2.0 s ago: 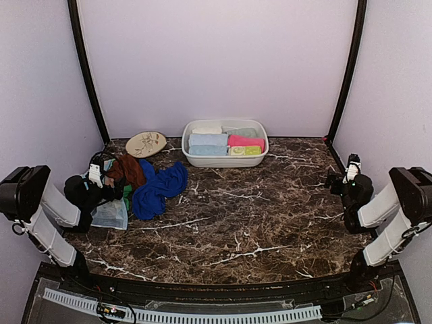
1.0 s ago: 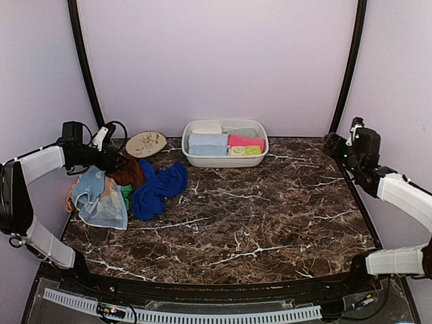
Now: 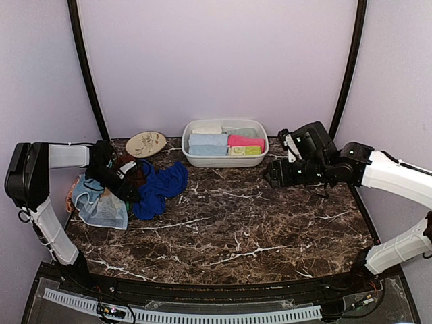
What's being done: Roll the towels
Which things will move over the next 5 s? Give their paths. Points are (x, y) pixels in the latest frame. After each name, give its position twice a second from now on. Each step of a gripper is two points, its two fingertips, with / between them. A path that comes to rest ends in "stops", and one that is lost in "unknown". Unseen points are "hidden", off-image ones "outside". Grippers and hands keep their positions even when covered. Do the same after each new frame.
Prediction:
dark blue towel: (158, 187) (158, 187) (158, 187) (157, 188) (172, 178) (199, 162) (194, 203) (192, 205) (189, 201) (187, 196) (199, 193)
robot's left gripper: (134, 195)/(141, 199) (149, 178)/(149, 178) (139, 181)/(148, 192) (142, 193)/(146, 198) (169, 170)/(169, 171) (194, 112)/(195, 113) (191, 164)/(191, 165) (183, 165)/(183, 167) (178, 157)/(178, 158) (177, 154)/(178, 155) (180, 155)/(186, 177)
robot's right gripper: (264, 175)/(286, 172) (250, 175)/(271, 170) (243, 171)/(264, 166) (244, 179)/(263, 175) (243, 173)/(261, 169) (252, 155)/(272, 151) (242, 183)/(262, 173) (217, 225)/(234, 212) (196, 206)/(210, 198) (209, 192)/(209, 192) (264, 165)/(264, 165)

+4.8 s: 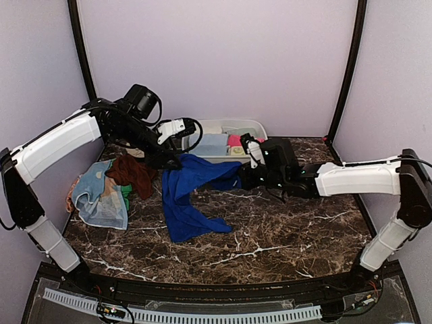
dark blue towel: (188, 191) (215, 195) (241, 200) (245, 192) (241, 179) (237, 169) (234, 190) (222, 213) (218, 219) stops
robot's left gripper: (177, 153)/(181, 167) (194, 191)/(194, 211) (222, 222)/(221, 242) (225, 222)/(229, 233) (207, 205)/(207, 206) (163, 171)/(163, 172) (150, 186)/(150, 188) (143, 208)/(143, 209) (151, 183)/(153, 201) (156, 194)/(156, 211) (157, 199)/(157, 199)
robot's right gripper: (237, 170)/(237, 170) (306, 162)/(306, 162) (311, 169)/(311, 169) (314, 167)/(315, 167) (319, 156)/(319, 156) (323, 135)/(324, 135) (319, 157)/(319, 156) (305, 189)/(305, 189) (284, 188)/(290, 187) (287, 181)/(298, 179) (294, 184)/(306, 184)

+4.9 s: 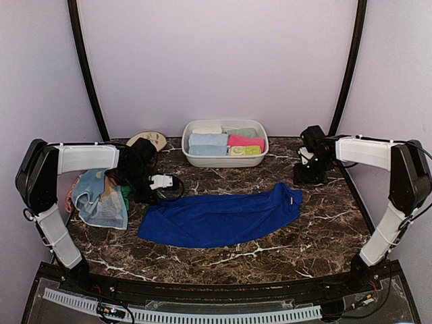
dark blue towel: (219, 218) (219, 218) (219, 217) (217, 215) (215, 212) (209, 210) (203, 207) (201, 207) stops
robot's left gripper: (156, 200)/(157, 204) (152, 196)/(152, 196) (147, 192)/(147, 192) (145, 186)/(145, 187) (141, 175)/(141, 176) (140, 172)/(140, 173) (133, 170)/(134, 171) (134, 172)/(134, 173) stops
robot's right gripper: (294, 182)/(307, 181) (295, 200)/(310, 199) (293, 210)/(306, 210) (300, 206)/(300, 206) (312, 181)/(312, 181) (307, 176)/(307, 176) (298, 204)/(308, 204) (285, 216)/(289, 215) (271, 191)/(275, 189) (286, 180)/(296, 177) (289, 206)/(299, 205)

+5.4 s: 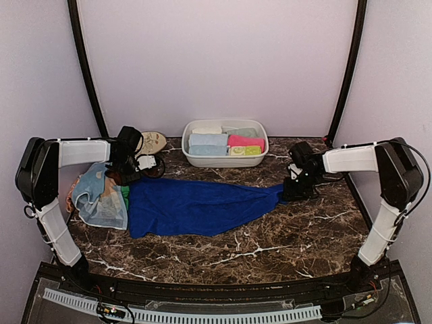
robot's right gripper: (283, 198)/(292, 199) (288, 201)/(288, 201) (316, 206)/(316, 206) (301, 190)/(313, 188) (290, 198)/(300, 194) (290, 204)/(299, 201) (295, 202)/(296, 202) (305, 186)/(305, 186) (290, 199)/(305, 194) (291, 205)/(301, 201) (289, 196)/(297, 193)

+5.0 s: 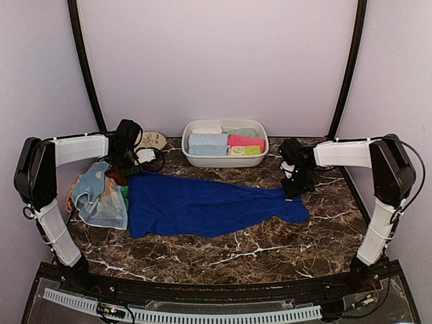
robot's left gripper: (133, 167)/(133, 168) (133, 168)/(133, 168) (133, 167)/(133, 168) (134, 169)/(136, 177) (140, 173)/(142, 179) (139, 161)/(146, 171) (134, 173)/(139, 179) (137, 178)/(138, 178) (138, 177)/(138, 178) (142, 177)/(142, 177) (142, 181)/(143, 182)
robot's right gripper: (288, 196)/(297, 193) (292, 200)/(301, 197) (296, 198)/(298, 198) (301, 193)/(301, 193) (298, 191)/(310, 188) (300, 193)/(314, 188) (301, 193)/(314, 189) (301, 194)/(314, 191) (296, 195)/(306, 196) (295, 197)/(300, 198) (294, 194)/(302, 196)

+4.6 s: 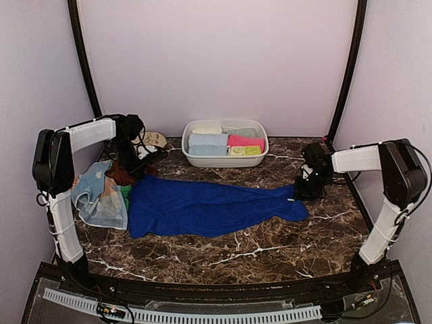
dark blue towel: (206, 207) (206, 207) (206, 207) (206, 207) (206, 207) (206, 207) (206, 207) (209, 205) (215, 202) (221, 200) (228, 193)
robot's left gripper: (142, 178)/(142, 178) (142, 181)/(143, 182) (141, 181)/(142, 181) (140, 180)/(140, 180) (140, 179)/(141, 179) (141, 179)/(141, 179) (141, 179)/(141, 179) (141, 179)/(141, 179) (141, 179)/(141, 179) (140, 173)/(140, 173) (134, 155)/(135, 156)
robot's right gripper: (294, 197)/(300, 198) (295, 192)/(302, 193) (296, 194)/(301, 195) (300, 188)/(300, 188) (297, 193)/(306, 195) (295, 193)/(302, 196) (295, 193)/(298, 194) (295, 194)/(300, 196) (298, 196)/(298, 196) (311, 167)/(311, 167) (325, 159)/(325, 159)

